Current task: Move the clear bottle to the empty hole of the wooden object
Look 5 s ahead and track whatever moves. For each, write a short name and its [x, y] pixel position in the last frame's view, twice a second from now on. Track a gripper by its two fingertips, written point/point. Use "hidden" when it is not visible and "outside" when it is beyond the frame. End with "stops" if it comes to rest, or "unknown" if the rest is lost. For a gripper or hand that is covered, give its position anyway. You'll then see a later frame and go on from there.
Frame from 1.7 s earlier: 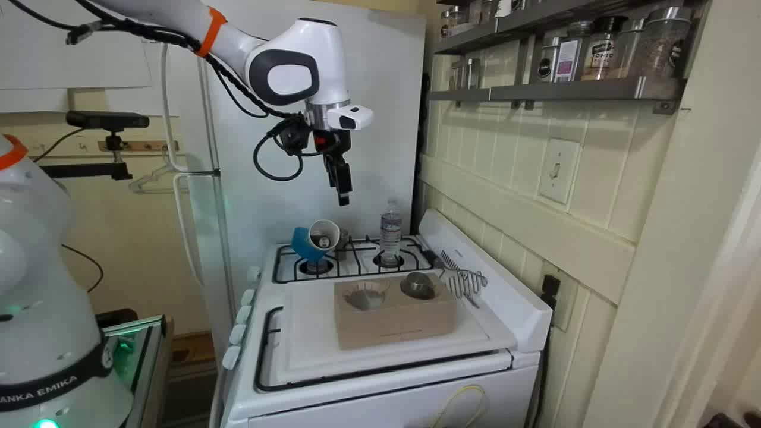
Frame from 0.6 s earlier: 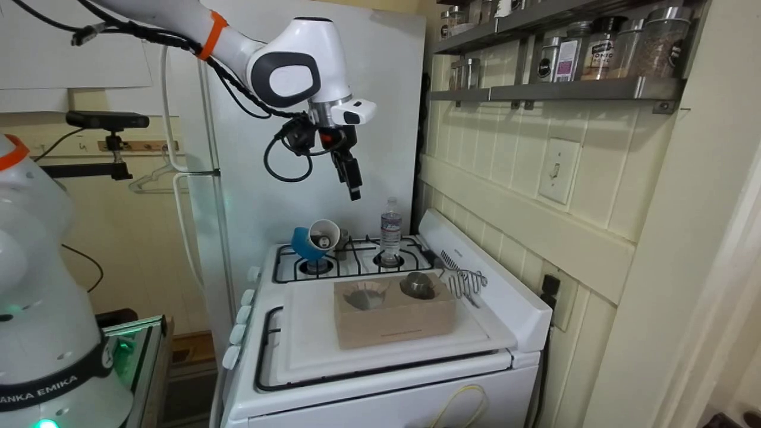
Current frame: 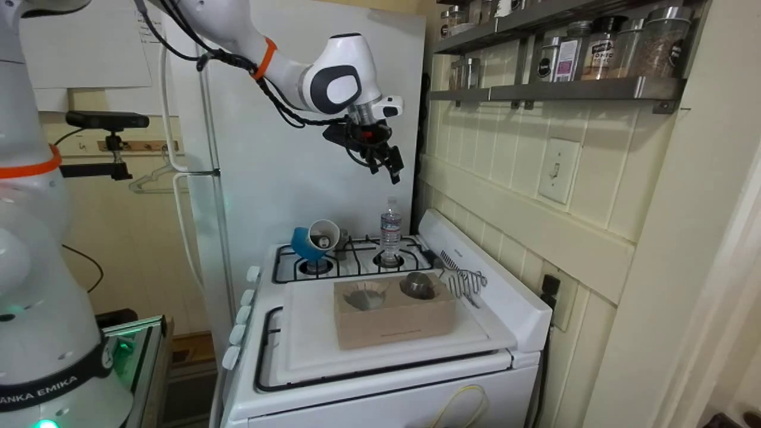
clear plastic water bottle: [390, 233] [390, 233] [390, 233] [390, 233] [390, 233] [390, 233] [390, 232] [389, 226] [387, 202] [373, 197] [360, 198]
gripper: [396, 182]/[376, 174] [401, 179]/[380, 171] [398, 197]/[378, 189] [403, 200]/[385, 192] [400, 202]/[387, 196] [397, 202]/[387, 197] [398, 202]/[391, 200] [394, 196]/[388, 193] [393, 168]/[387, 166] [372, 166]/[369, 164] [361, 163]/[358, 160]

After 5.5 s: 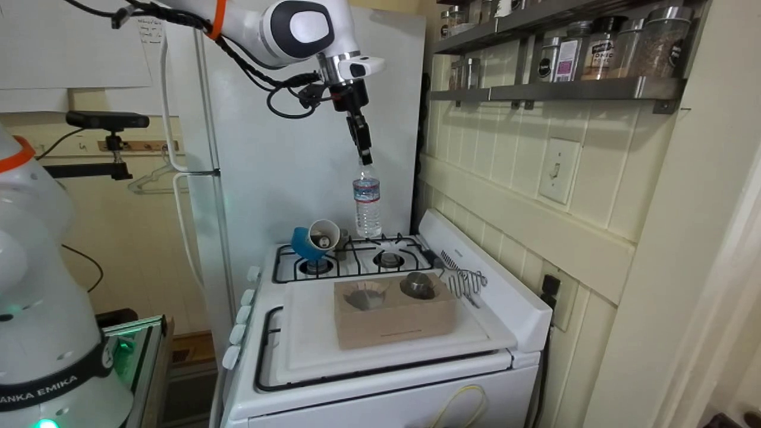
clear plastic water bottle: [367, 200] [379, 183] [376, 194] [375, 210] [375, 214] [371, 222] [364, 243] [361, 255] [363, 262] [366, 268] [372, 277]
gripper: [369, 164]/[366, 161] [380, 144]/[378, 141] [372, 155]/[371, 151] [373, 164]/[375, 159] [372, 166]/[374, 160] [372, 173]/[374, 168] [362, 198]/[365, 192] [362, 208]/[366, 201] [365, 214]/[369, 208] [366, 223]/[371, 217] [365, 230]/[370, 222]

